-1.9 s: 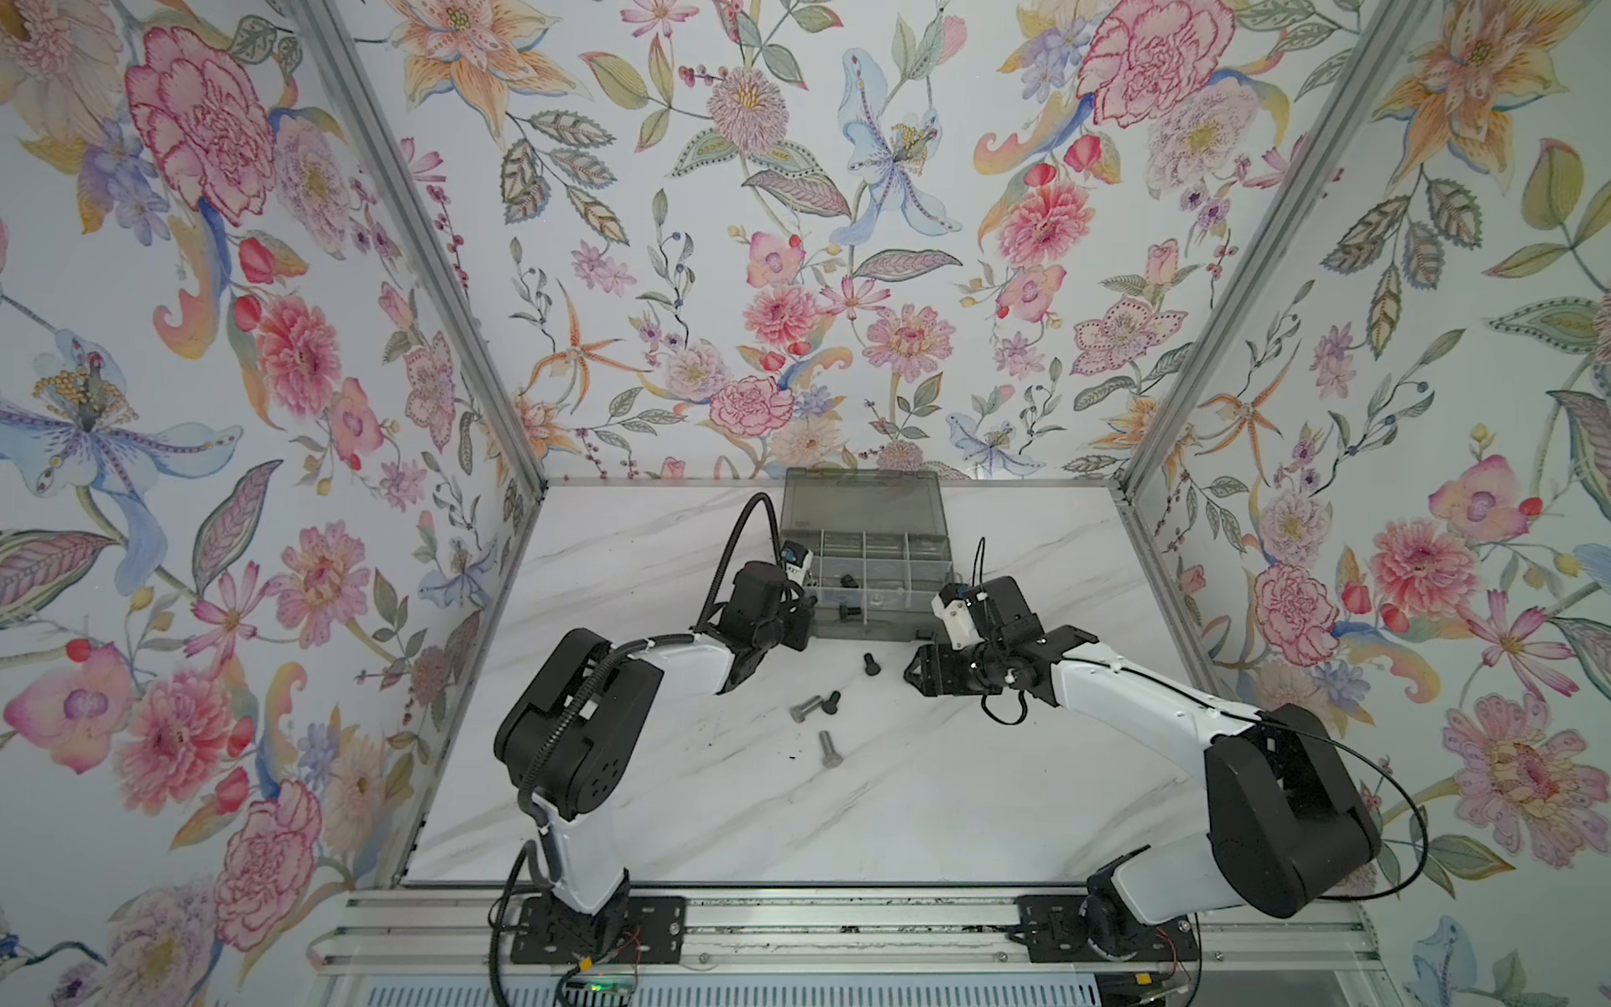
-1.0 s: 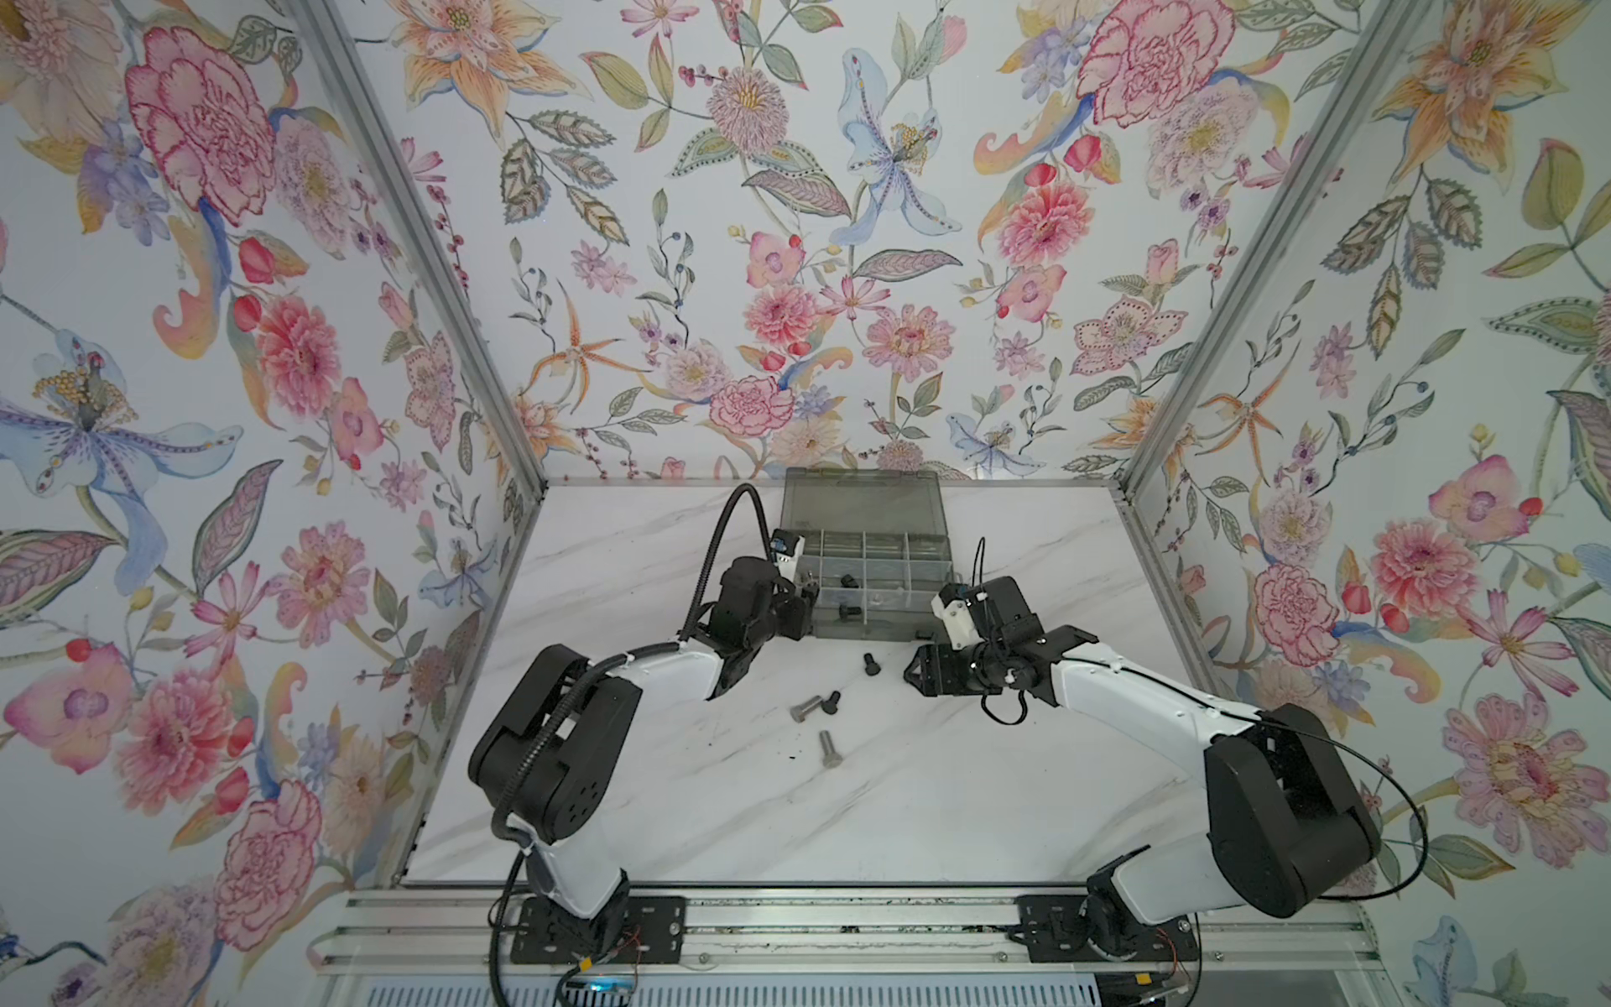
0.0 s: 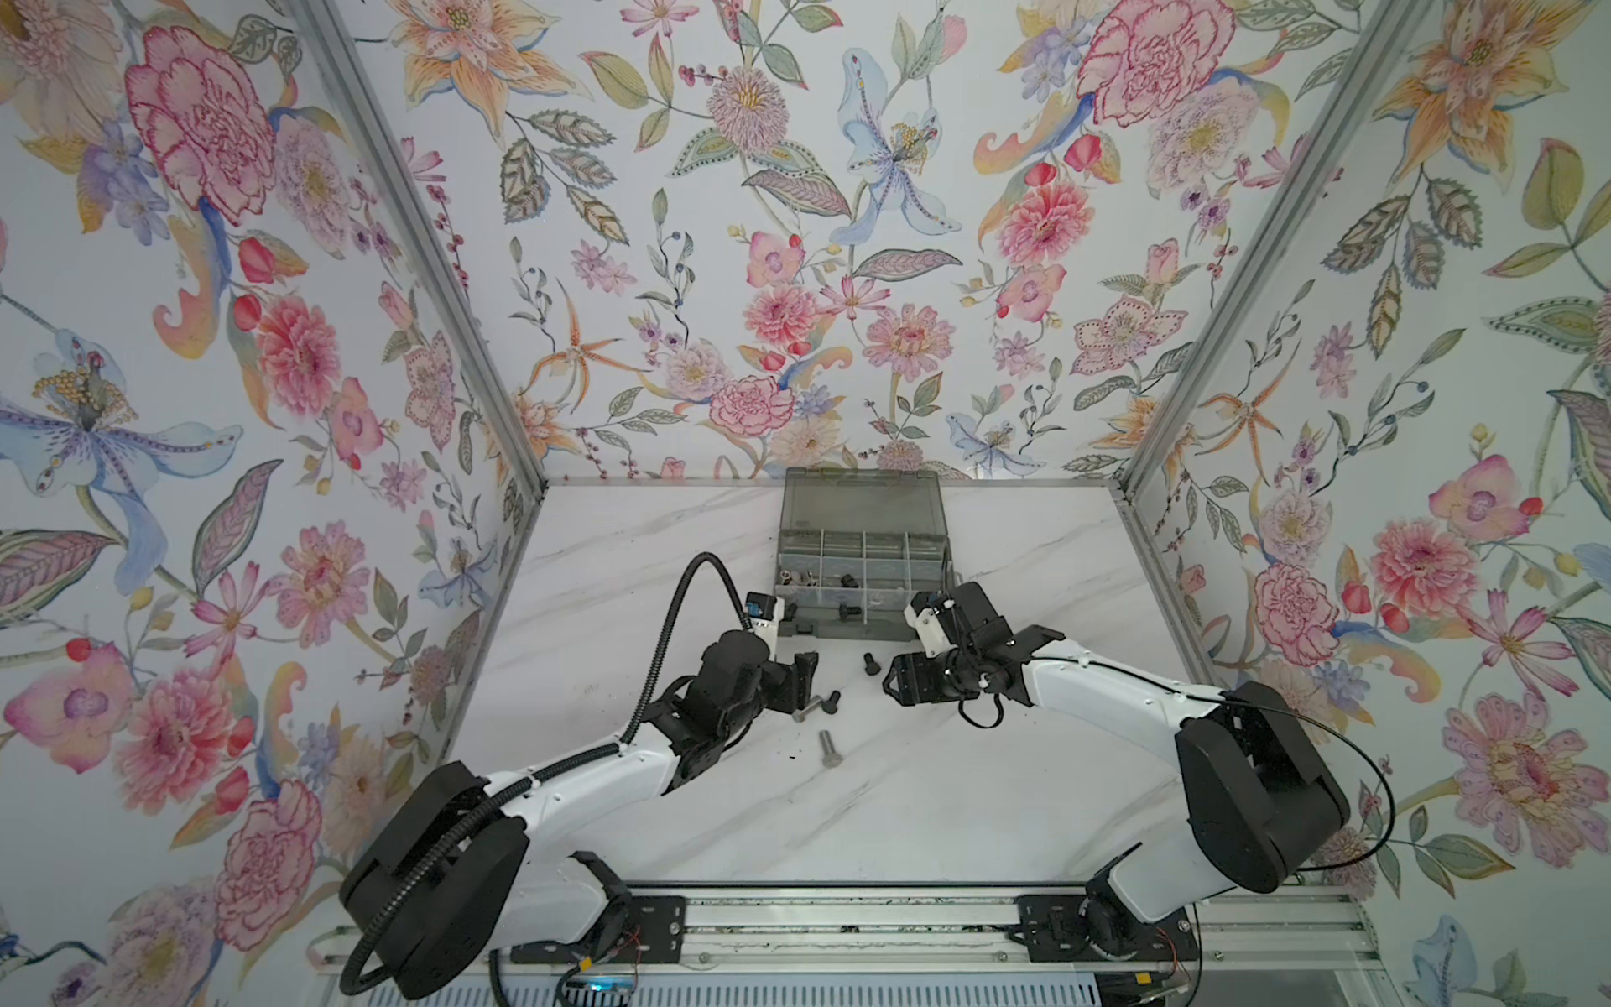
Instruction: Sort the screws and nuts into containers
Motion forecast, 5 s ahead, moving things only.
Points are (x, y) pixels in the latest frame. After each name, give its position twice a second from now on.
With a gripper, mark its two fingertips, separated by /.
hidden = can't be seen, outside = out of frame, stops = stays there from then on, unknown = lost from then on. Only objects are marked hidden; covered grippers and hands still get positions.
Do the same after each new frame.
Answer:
left gripper: (801, 657)/(818, 662) (825, 690)/(844, 702) (828, 698)/(848, 711) (829, 701)/(847, 712) (831, 702)/(843, 710) (831, 702)/(841, 710) (828, 682)/(838, 690) (804, 627)/(814, 632) (803, 613)/(813, 618) stops

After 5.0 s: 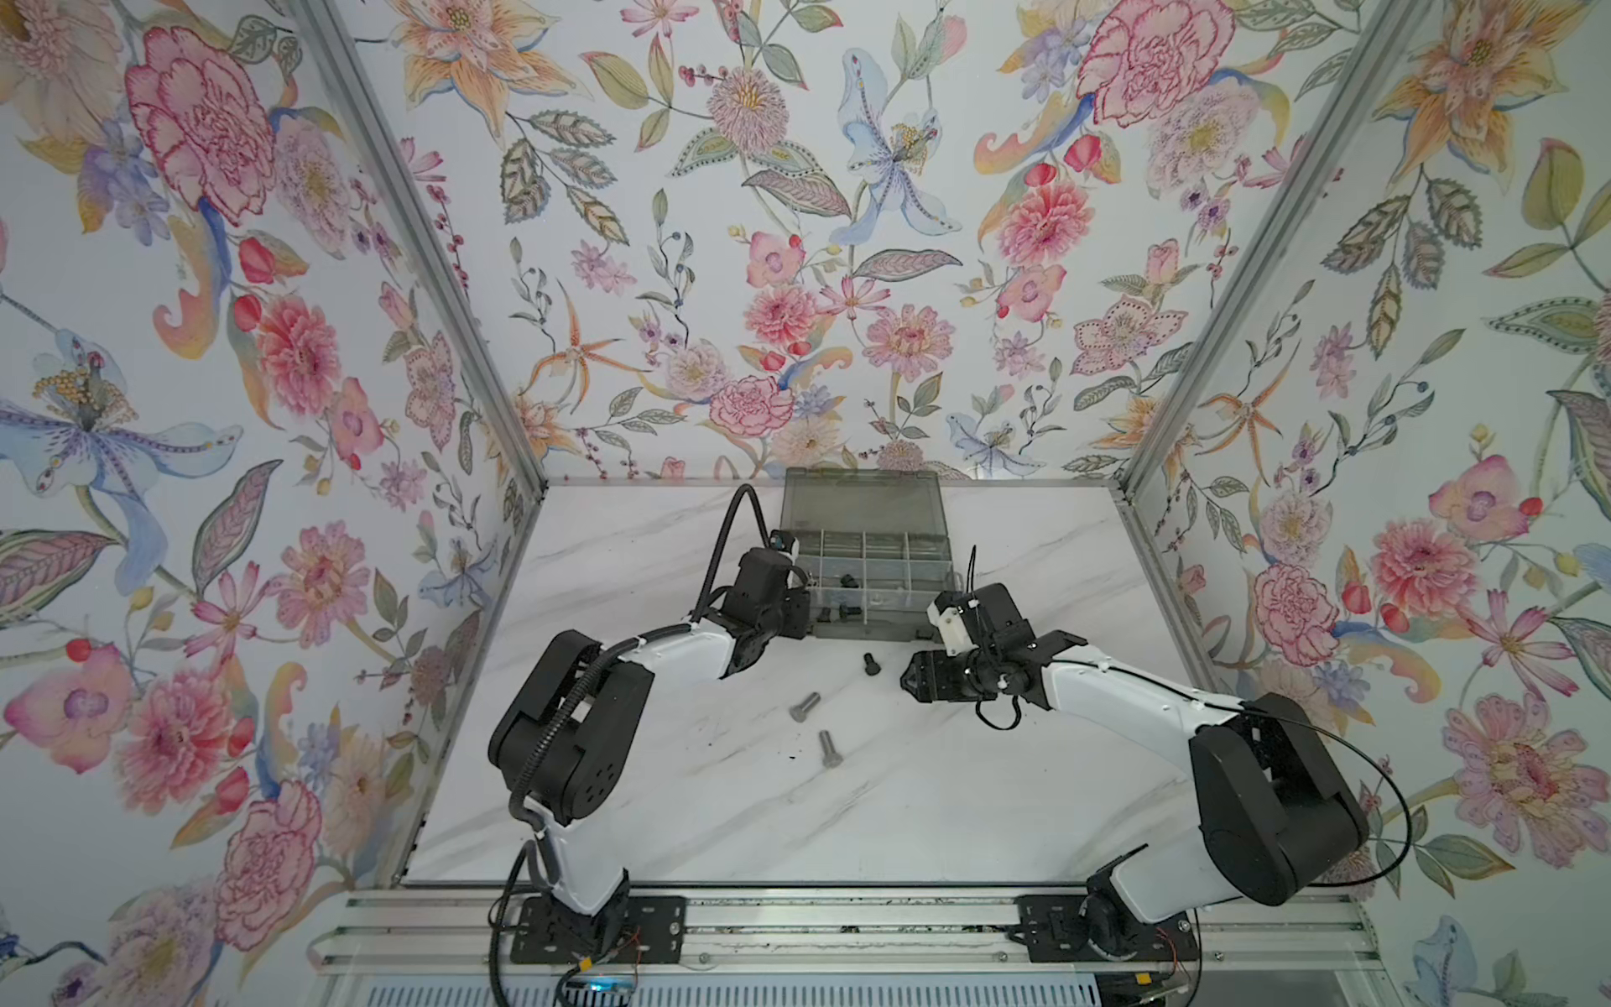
left gripper: (801, 604)/(815, 612) (788, 564)/(808, 566) (778, 604)/(796, 609) (758, 614)/(775, 617) stops
right gripper: (904, 672)/(899, 685) (896, 657)/(891, 672) (863, 657)/(858, 675) (858, 657)/(853, 675) (858, 658)/(854, 674) (858, 661)/(855, 673) (846, 639)/(843, 649) (829, 603)/(826, 613) (826, 603)/(823, 613) (826, 602)/(822, 614) (840, 599)/(837, 615)

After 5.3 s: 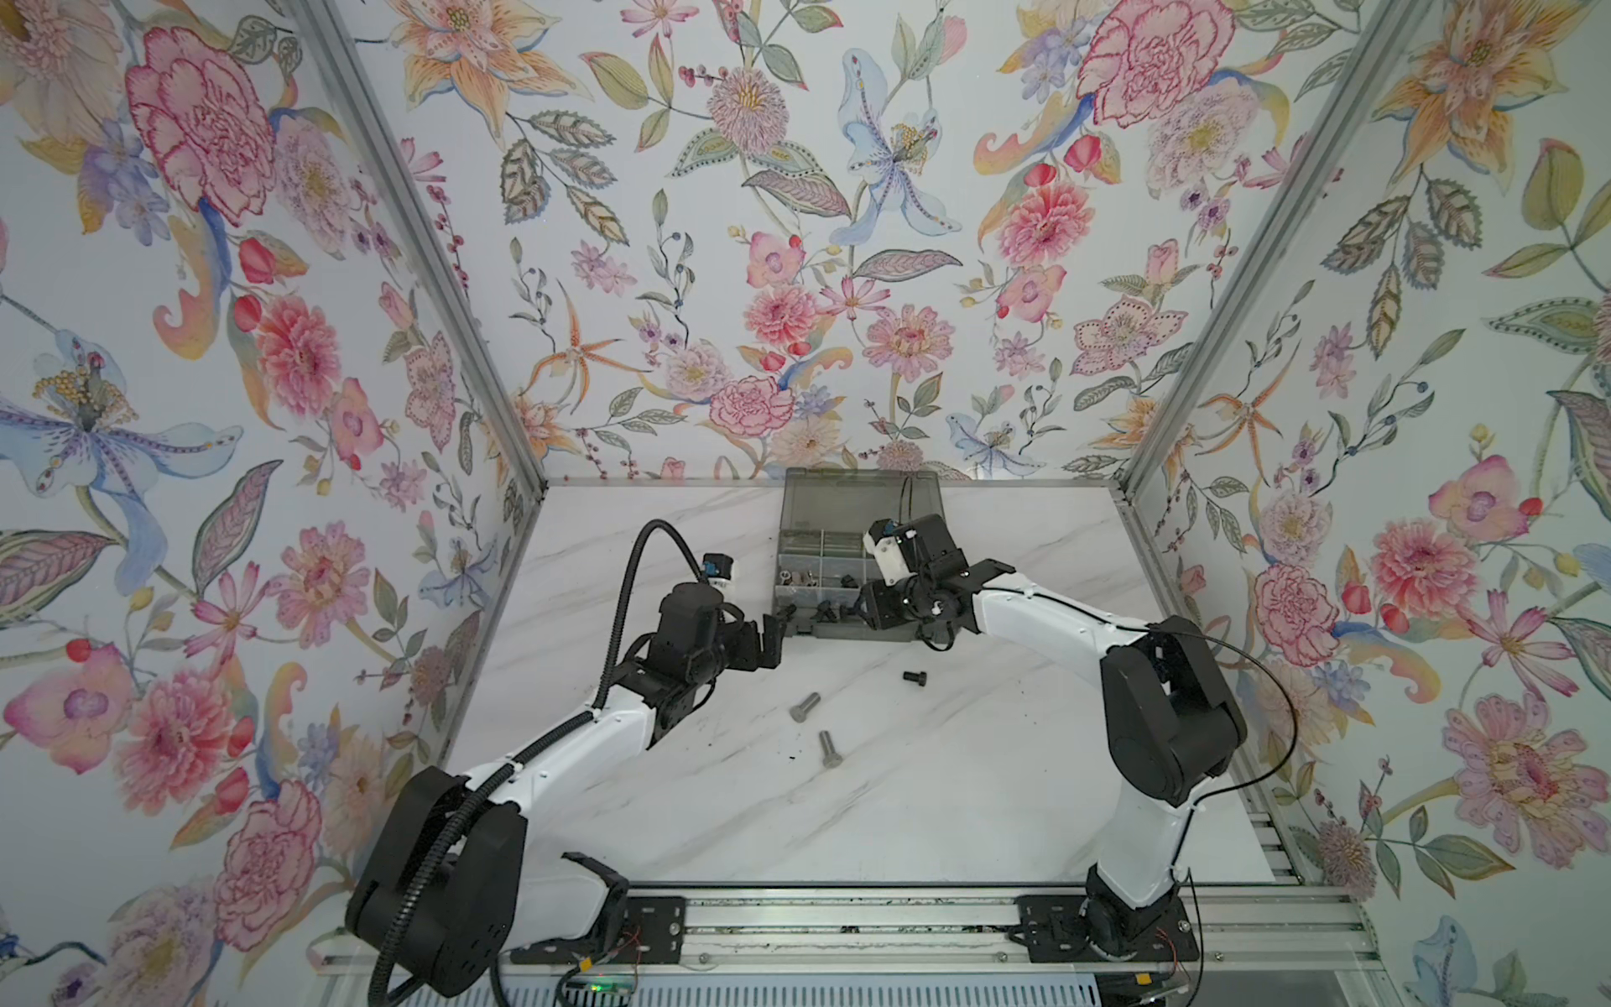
black bolt: (914, 677) (914, 677) hidden hidden (910, 677) (897, 661) (853, 587) hidden hidden (841, 614) (841, 614)
left gripper: (768, 614)/(793, 612) (768, 614)/(796, 609) (768, 614)/(796, 609) (768, 614)/(796, 609) (769, 614)/(796, 609) (770, 614)/(796, 609) (770, 617)/(796, 612) (770, 617)/(796, 612) (770, 618)/(796, 613) (775, 631)/(797, 634) (781, 650)/(801, 659)
right gripper: (861, 599)/(861, 617) (901, 650)/(914, 667) (904, 670)/(919, 687) (905, 673)/(916, 686) (906, 675)/(914, 685) (894, 660)/(902, 670) (853, 589)/(861, 599) (842, 592)/(850, 602) (834, 594)/(843, 605) (836, 594)/(848, 610) (854, 594)/(865, 613)

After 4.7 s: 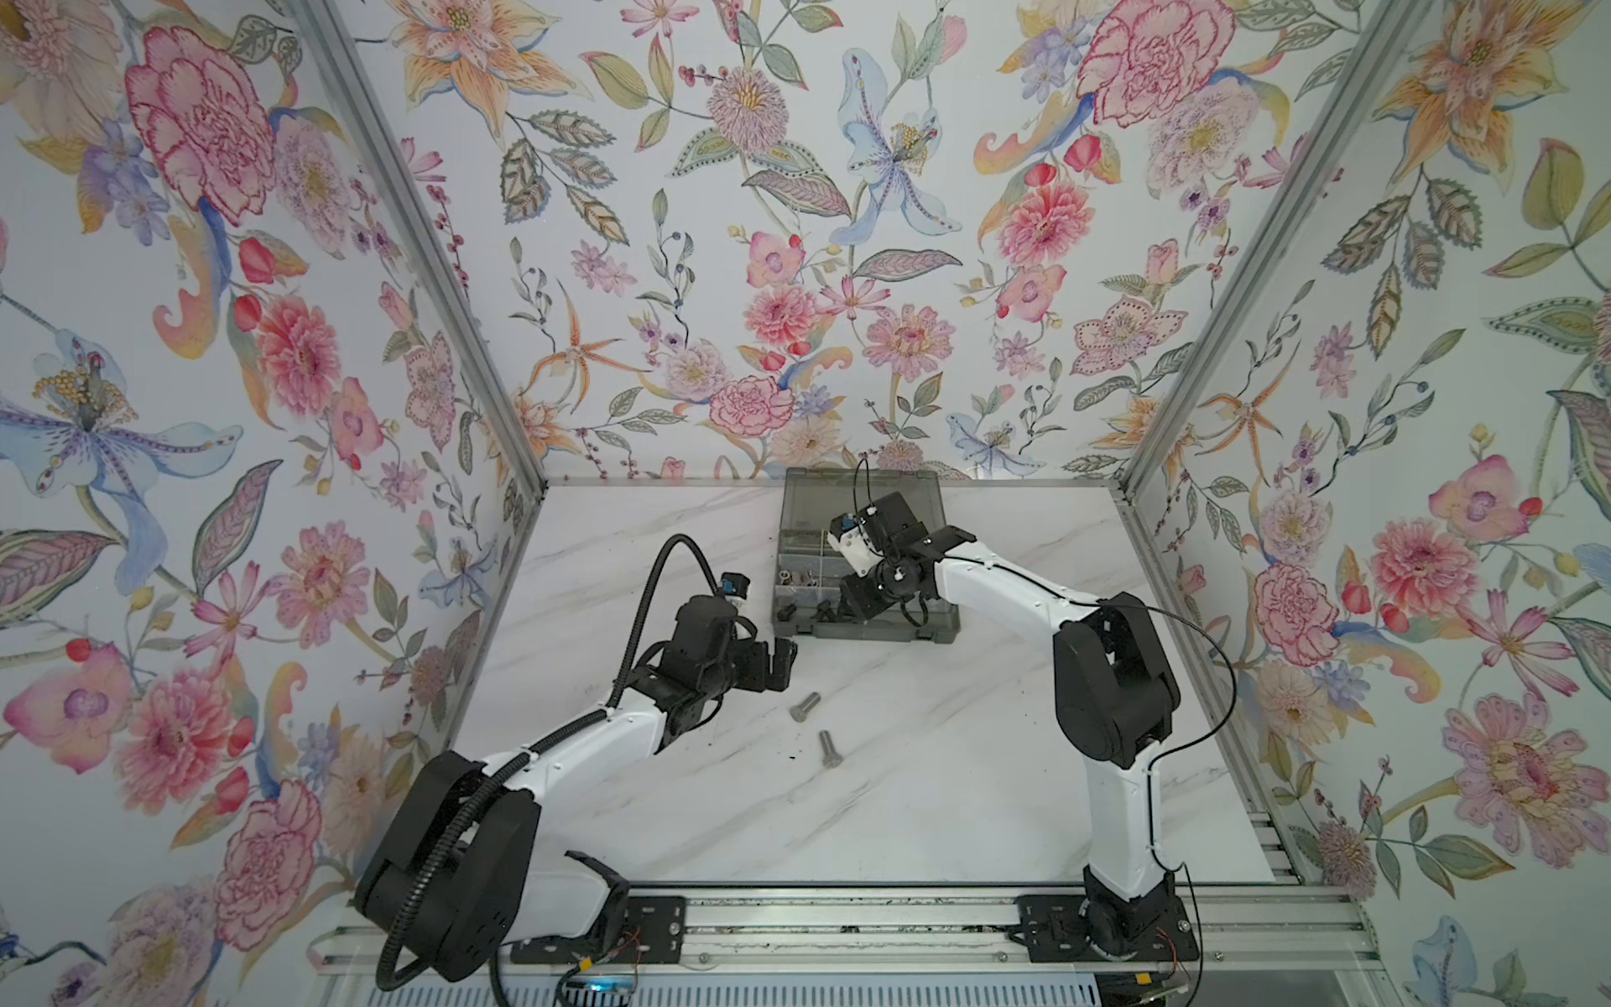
left gripper: (778, 639)/(798, 647) (784, 656)/(804, 666) (795, 672)/(814, 684) (805, 690)/(828, 702) (801, 697)/(823, 707) (801, 705)/(815, 712) (801, 705)/(813, 712) (804, 700)/(816, 708) (833, 669)/(845, 676) (878, 622)/(889, 627) (889, 614)/(899, 619)
right gripper: (838, 594)/(851, 612) (866, 599)/(876, 619) (891, 621)/(900, 640) (909, 637)/(916, 655) (909, 637)/(916, 655) (911, 639)/(916, 657) (911, 641)/(918, 659) (919, 639)/(925, 657) (947, 637)/(951, 655) (987, 637)/(987, 655) (987, 642)/(987, 660)

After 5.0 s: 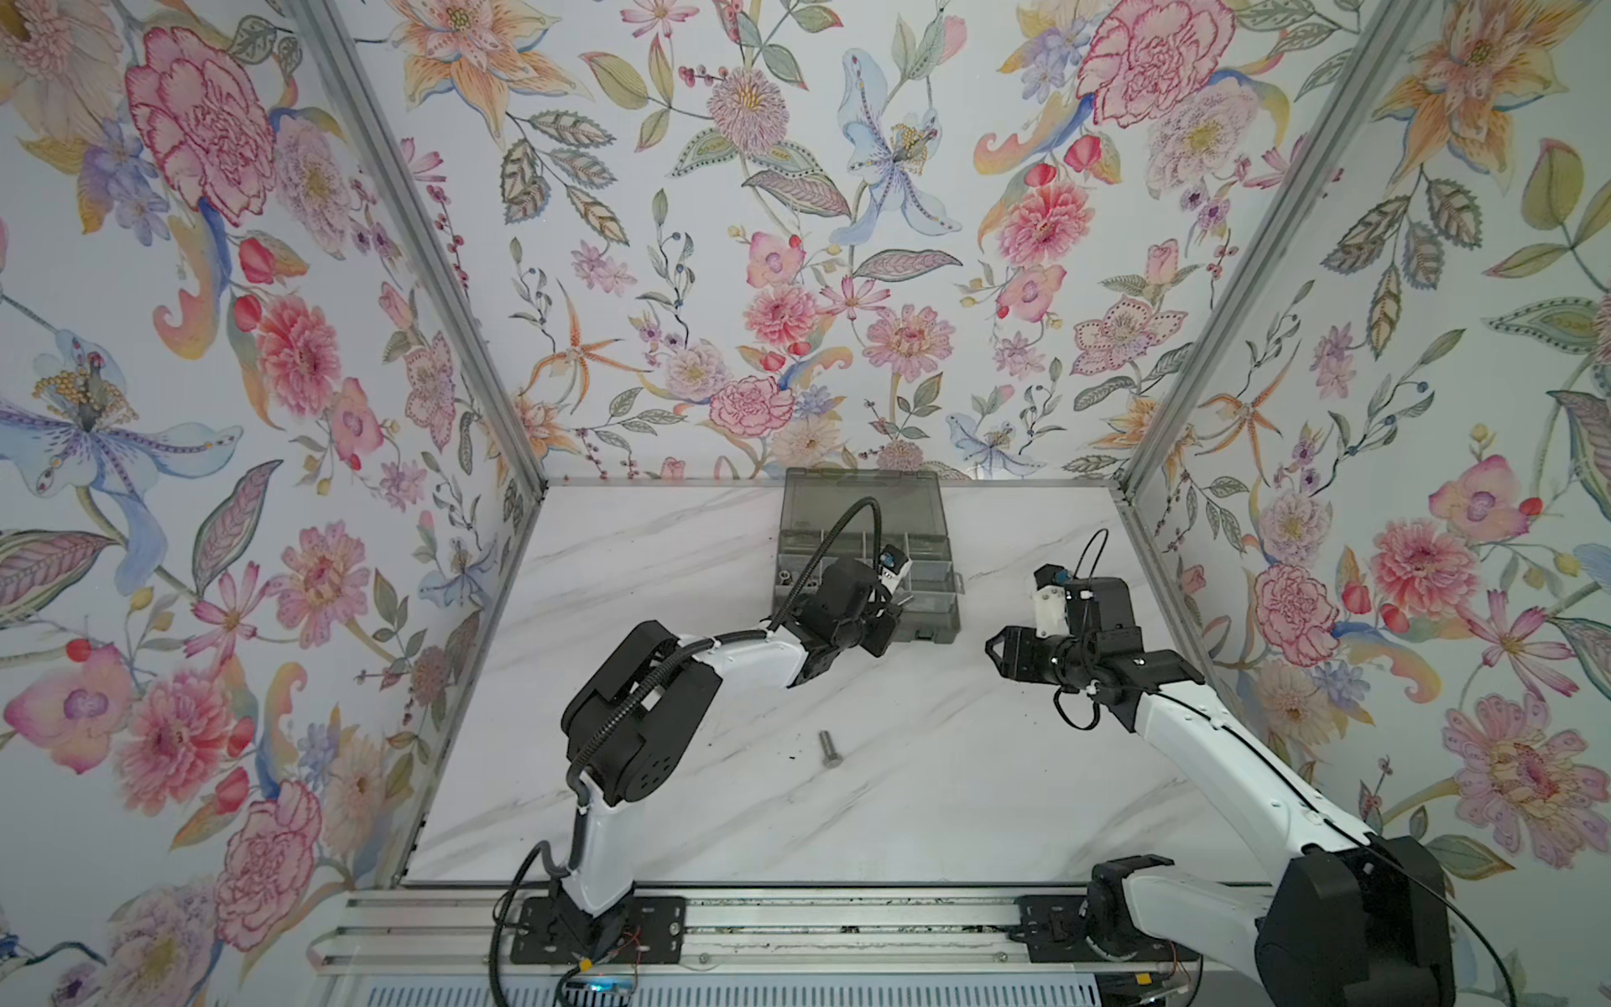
left gripper: (889, 614)/(899, 619) (891, 614)/(901, 619) (882, 606)/(896, 612) (872, 597)/(891, 605) (863, 631)/(885, 639) (854, 691)/(879, 701) (845, 734)/(873, 744) (835, 748)/(866, 758) stops
right gripper: (987, 642)/(987, 660) (982, 647)/(984, 662) (981, 647)/(982, 662) (980, 647)/(980, 662) (972, 648)/(971, 662) (959, 649)/(957, 662) (949, 652)/(949, 665) stops

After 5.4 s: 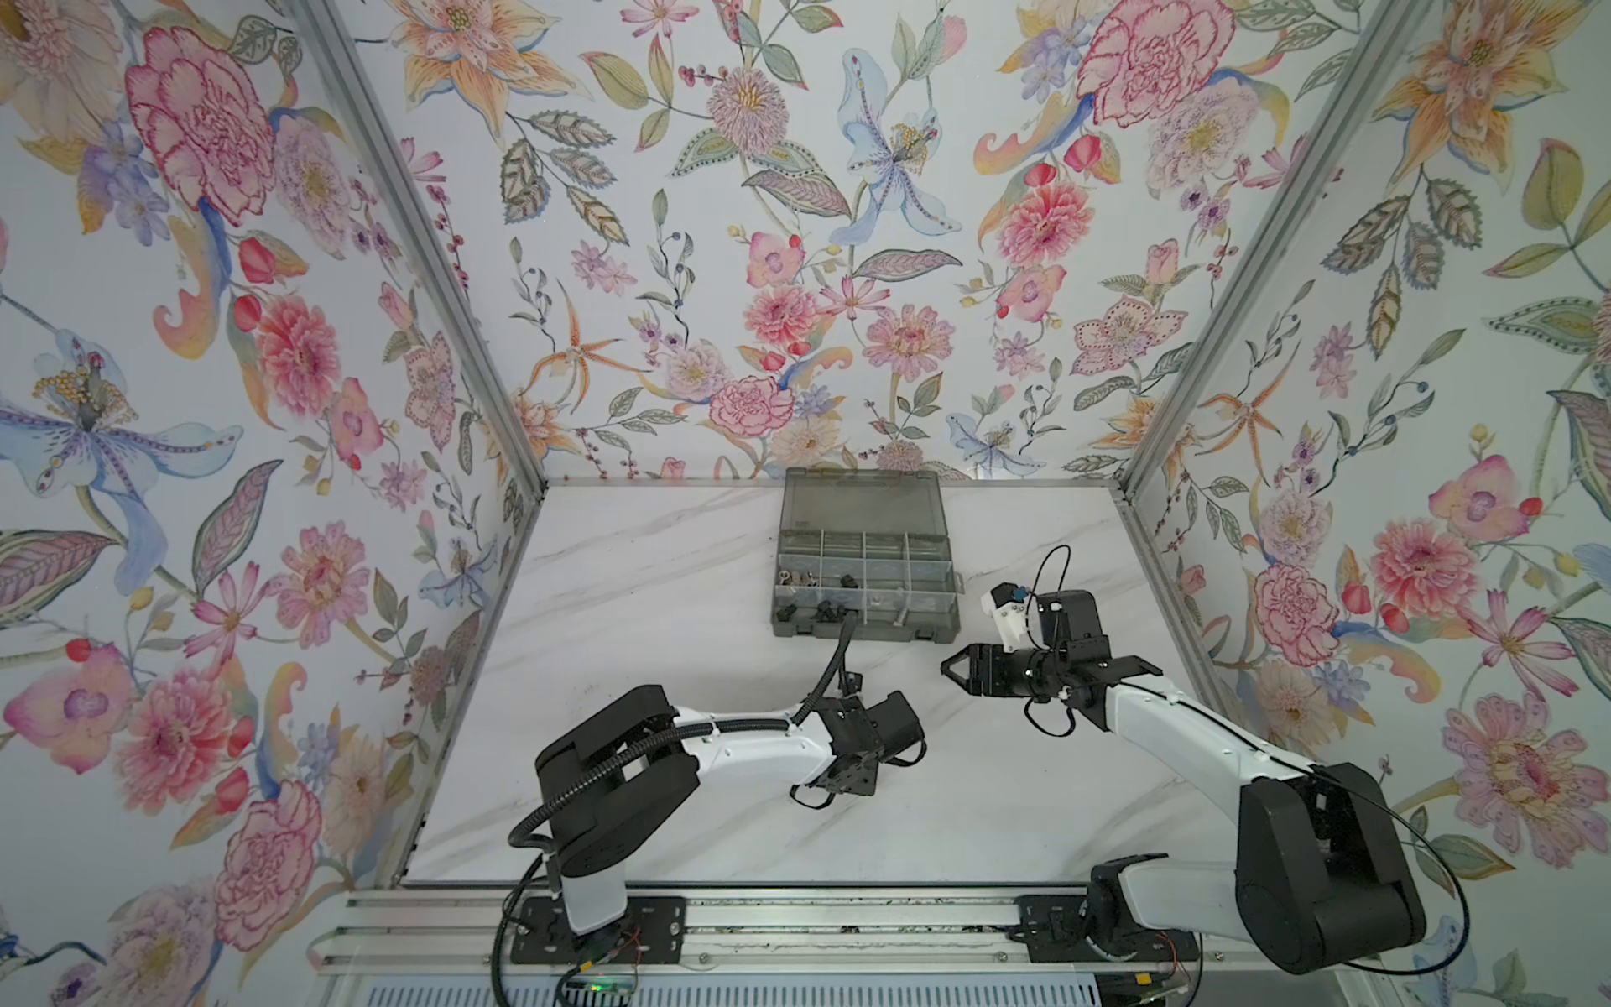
left gripper: (831, 753)/(853, 760) (831, 753)/(849, 760) (831, 753)/(846, 760) (830, 753)/(843, 760) (829, 753)/(841, 758) (842, 719)/(854, 724) (894, 635)/(907, 640) (899, 613)/(911, 618) stops
right gripper: (941, 662)/(941, 675) (941, 663)/(939, 675) (941, 665)/(939, 677) (941, 665)/(939, 677) (942, 664)/(942, 677) (950, 659)/(947, 672) (965, 655)/(962, 667) stops

